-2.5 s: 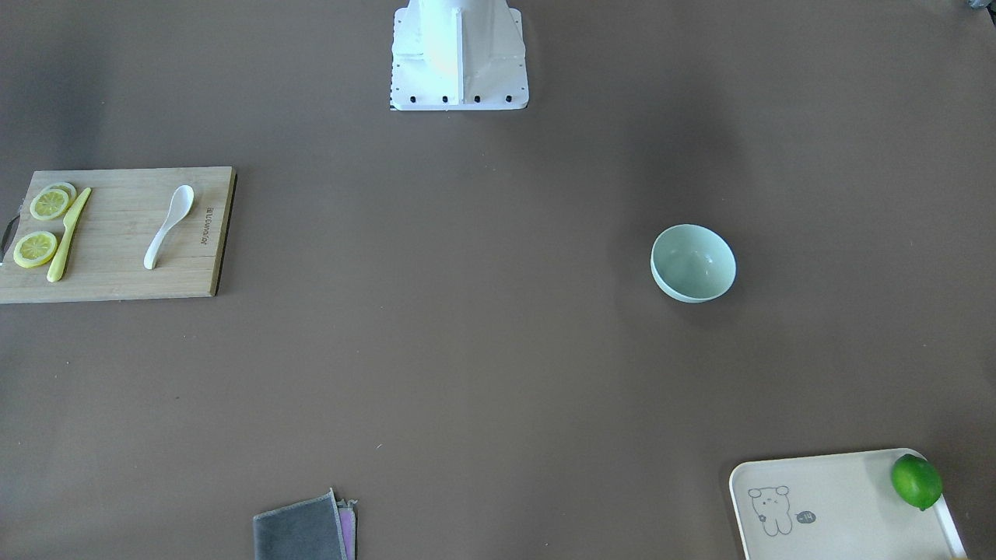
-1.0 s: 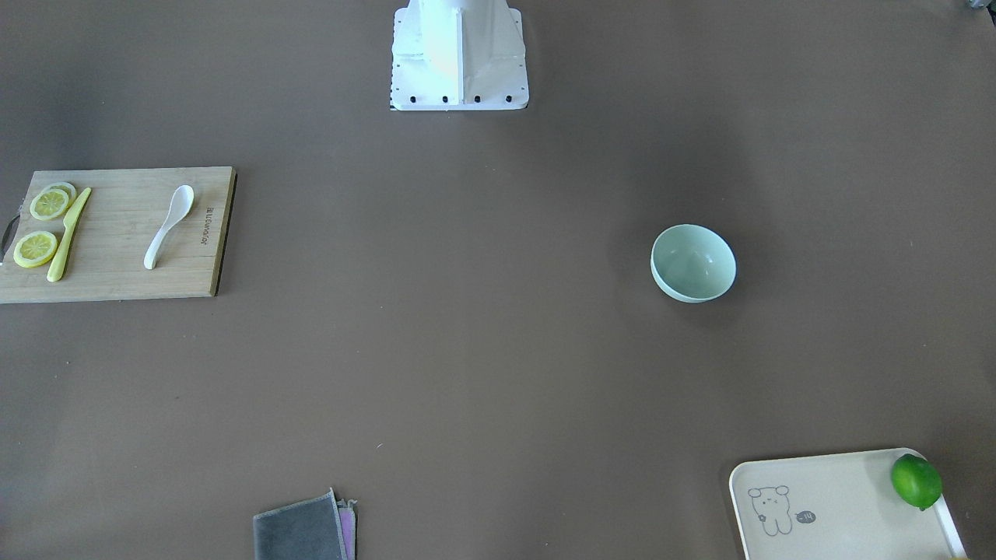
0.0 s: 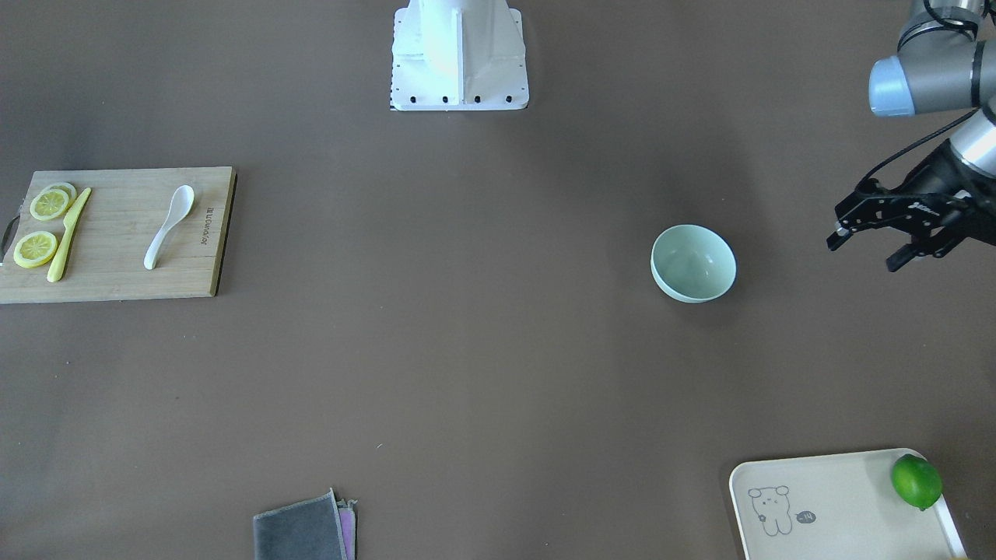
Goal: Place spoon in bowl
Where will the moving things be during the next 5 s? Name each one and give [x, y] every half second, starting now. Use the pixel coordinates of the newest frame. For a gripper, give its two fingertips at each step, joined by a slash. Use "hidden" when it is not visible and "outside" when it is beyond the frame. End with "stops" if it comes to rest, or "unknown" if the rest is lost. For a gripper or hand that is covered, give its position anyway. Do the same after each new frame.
pale green bowl: [693, 263] [693, 263] [687, 263] [618, 264] [549, 266] [513, 267] [498, 268] [489, 269] stops
robot's left gripper: [888, 267]/[832, 248] [775, 279]/[727, 266] [743, 287]/[715, 279] [708, 281]/[706, 280] [601, 284]/[599, 283] [536, 276]/[533, 275] [537, 278]/[520, 275] [651, 273]/[595, 259] [830, 273]/[769, 253] [874, 271]/[811, 250] [873, 271]/[810, 250]
robot's right gripper: outside [31, 204]/outside [41, 205]/outside [42, 205]/outside [43, 205]/outside [46, 205]/outside [56, 205]/outside [89, 213]/[24, 212] [156, 227]/[99, 220] [176, 248]/[132, 244] [171, 254]/[140, 250]

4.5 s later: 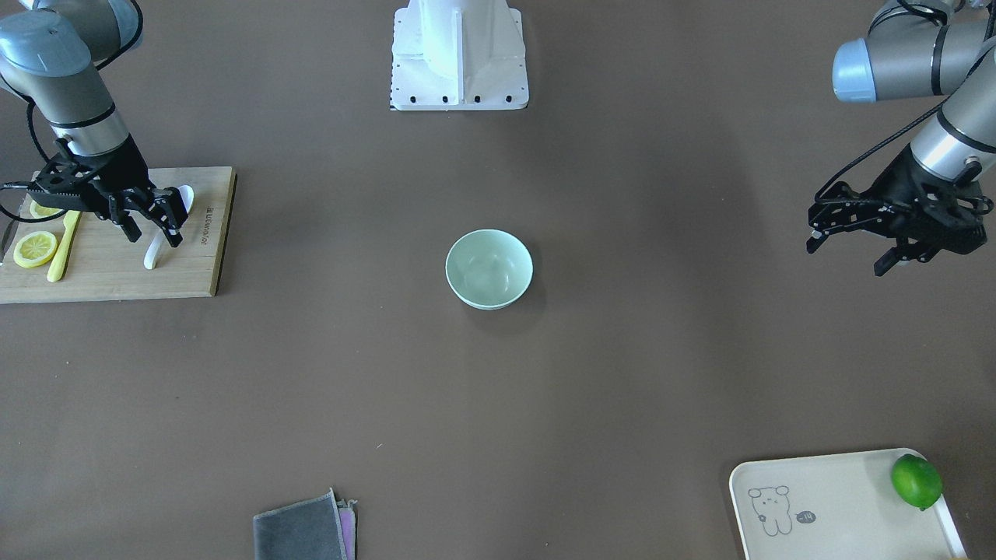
white spoon: [170, 224] [173, 222] [176, 220] [227, 223] [319, 230] [408, 237] [429, 252] [451, 267] [472, 282] stops
robot's left gripper: [874, 271]/[811, 250] [873, 271]/[810, 250] [872, 271]/[809, 250] [871, 271]/[808, 250] [870, 271]/[808, 250] [870, 271]/[808, 251] [870, 271]/[808, 251] [870, 272]/[807, 251] [883, 272]/[819, 251] outside/[943, 231] outside
robot's right gripper: [175, 249]/[132, 245] [170, 254]/[141, 250] [169, 252]/[153, 250] [192, 240]/[183, 238] [294, 242]/[285, 239] [408, 266]/[400, 261] [461, 283]/[454, 278] [471, 287]/[444, 271] [429, 279]/[372, 261] [266, 256]/[196, 252] [34, 231]/outside

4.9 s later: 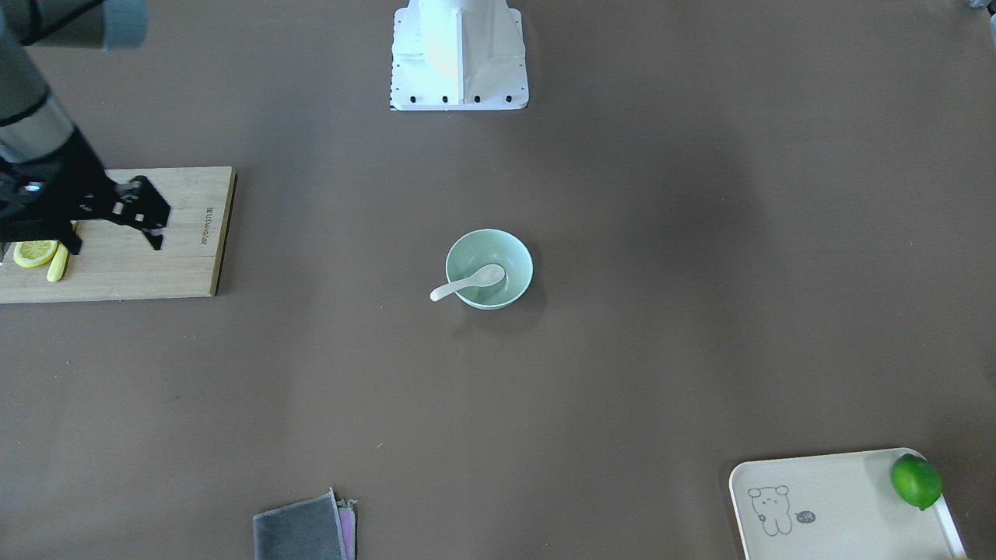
robot's right gripper: [67, 237]/outside outside outside outside outside outside outside outside stops

